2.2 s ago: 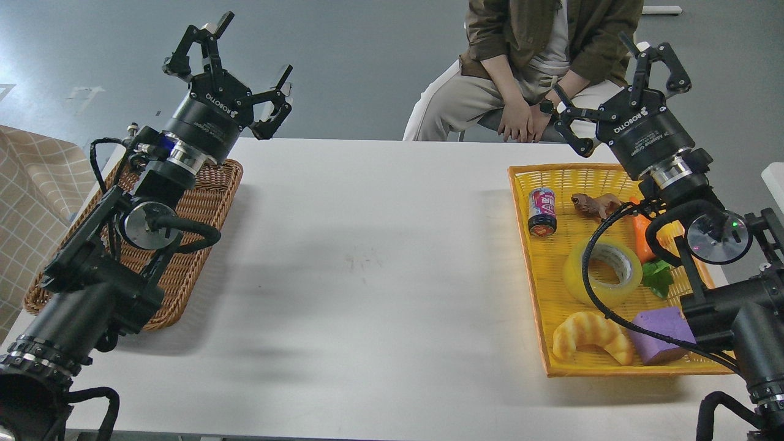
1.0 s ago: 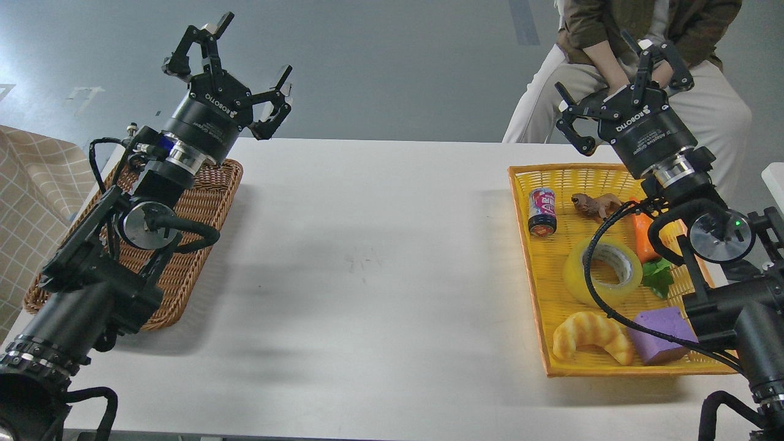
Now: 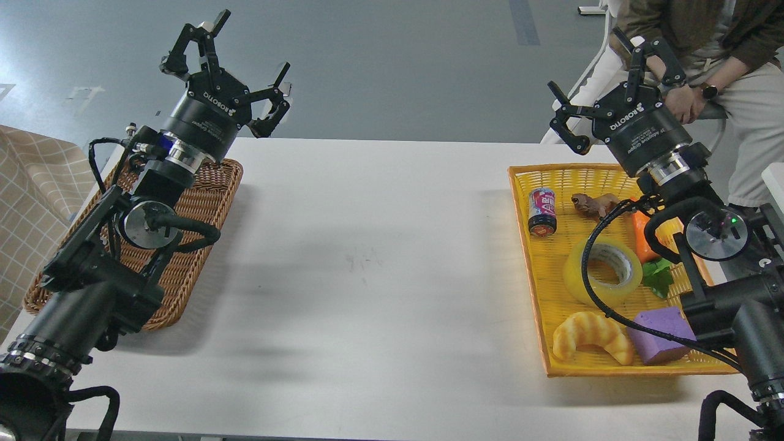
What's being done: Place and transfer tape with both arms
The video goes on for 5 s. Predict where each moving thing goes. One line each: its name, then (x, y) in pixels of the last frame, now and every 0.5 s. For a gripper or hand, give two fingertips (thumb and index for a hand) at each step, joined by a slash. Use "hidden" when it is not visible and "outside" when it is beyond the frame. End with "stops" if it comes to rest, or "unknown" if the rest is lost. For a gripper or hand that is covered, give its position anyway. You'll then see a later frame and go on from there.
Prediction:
hand on the left: (701, 107)/(693, 121) (728, 114)/(721, 128) (748, 118)/(742, 132) outside outside outside outside outside outside outside outside
hand on the right: (691, 98)/(692, 118) (724, 106)/(724, 126) (746, 110)/(746, 131) outside outside outside outside outside outside outside outside
robot's right gripper: (617, 29)/(556, 78) (618, 27)/(557, 76) (609, 35)/(559, 91) (599, 62)/(591, 115) (574, 132)/(608, 155) (591, 145)/(635, 157) (584, 149)/(627, 162) (603, 186)/(652, 189) (613, 224)/(663, 220) (603, 250)/(652, 243) (601, 265)/(644, 258)

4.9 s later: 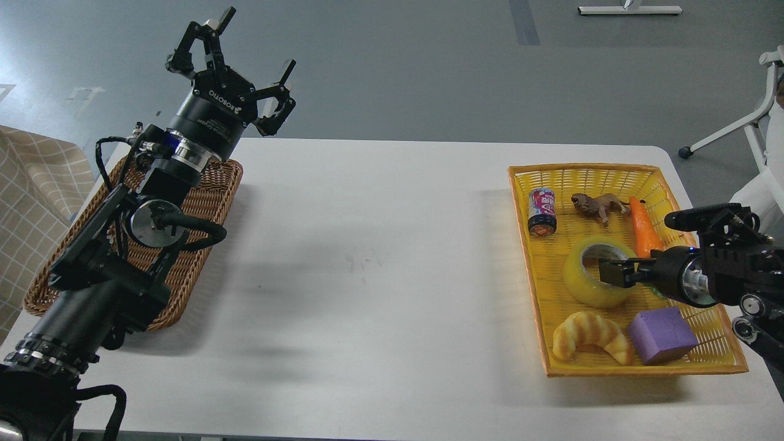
yellow tape roll: (603, 272) (602, 272) (584, 243) (550, 189) (516, 135) (421, 178) (388, 222) (404, 240) (409, 250) (409, 253) (410, 257)
robot's right gripper: (600, 264)/(645, 258) (616, 262)/(626, 261) (614, 260)/(614, 260) (606, 192)/(606, 192) (535, 125)/(535, 125) (435, 162)/(435, 162) (395, 217)/(395, 217) (423, 232)/(423, 232) (425, 238)/(425, 238) (425, 242)/(426, 242) (407, 254)/(448, 239)

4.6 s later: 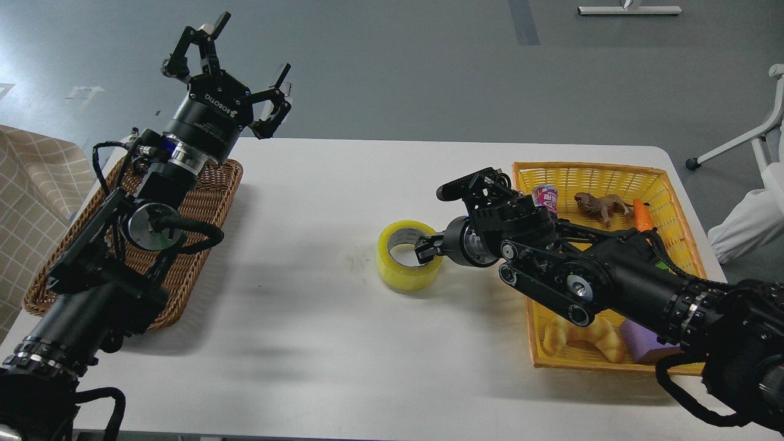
robot's left gripper: (225, 16)/(281, 62) (224, 16)/(280, 62) (223, 15)/(279, 61) (221, 14)/(278, 60) (222, 16)/(279, 62) (222, 16)/(278, 62) (225, 16)/(280, 63) (227, 14)/(281, 61) (244, 23)/(291, 73) (286, 37)/(311, 88) (335, 66)/(328, 98)
robot's right gripper: (416, 248)/(436, 240) (403, 250)/(444, 235) (409, 225)/(451, 208) (457, 153)/(502, 148) (532, 70)/(552, 105) outside/(569, 57) outside/(566, 43) outside/(570, 29) outside/(564, 31) outside/(570, 40) (652, 4)/(580, 52)

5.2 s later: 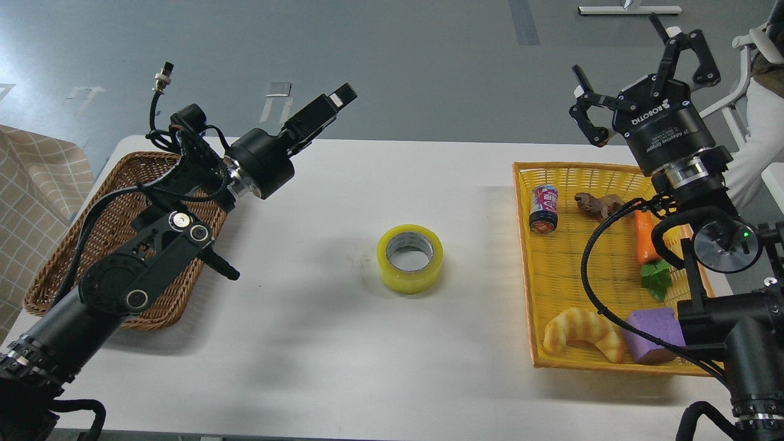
yellow tape roll: (410, 258) (410, 258) (410, 258) (410, 258) (410, 258) (410, 258) (410, 258) (408, 257) (410, 220) (353, 183) (250, 158)
robot's left gripper: (349, 88)/(332, 111) (378, 147)/(343, 134) (400, 186)/(367, 149) (422, 220)/(390, 184) (414, 237)/(386, 207) (413, 241)/(388, 214) (403, 251)/(378, 225) (394, 243)/(393, 241) (399, 223)/(399, 223) (348, 162)/(348, 162) (235, 134)/(235, 134)
robot's right gripper: (654, 15)/(583, 62) (681, 36)/(610, 81) (690, 60)/(620, 100) (694, 59)/(623, 100) (693, 67)/(623, 106) (692, 71)/(623, 109) (692, 73)/(623, 111) (691, 76)/(622, 114) stops

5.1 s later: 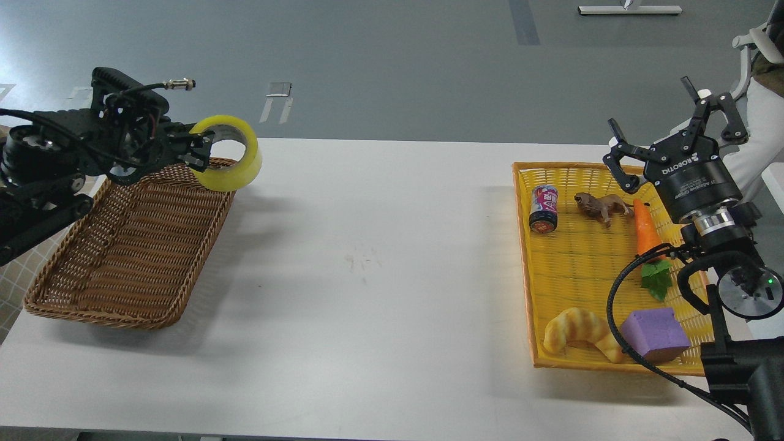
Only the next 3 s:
yellow tape roll: (224, 153) (160, 199) (144, 240) (142, 248) stops
robot's left gripper: (206, 134)/(206, 134) (133, 187)/(133, 187) (120, 225)/(120, 225) (129, 233)/(119, 230) (142, 234)/(100, 223) (205, 110)/(169, 123) outside/(282, 34)
robot's right gripper: (686, 79)/(618, 116) (676, 83)/(609, 119) (677, 82)/(610, 118) (677, 82)/(610, 118) (678, 82)/(611, 118) (677, 81)/(610, 118) (683, 61)/(614, 100)

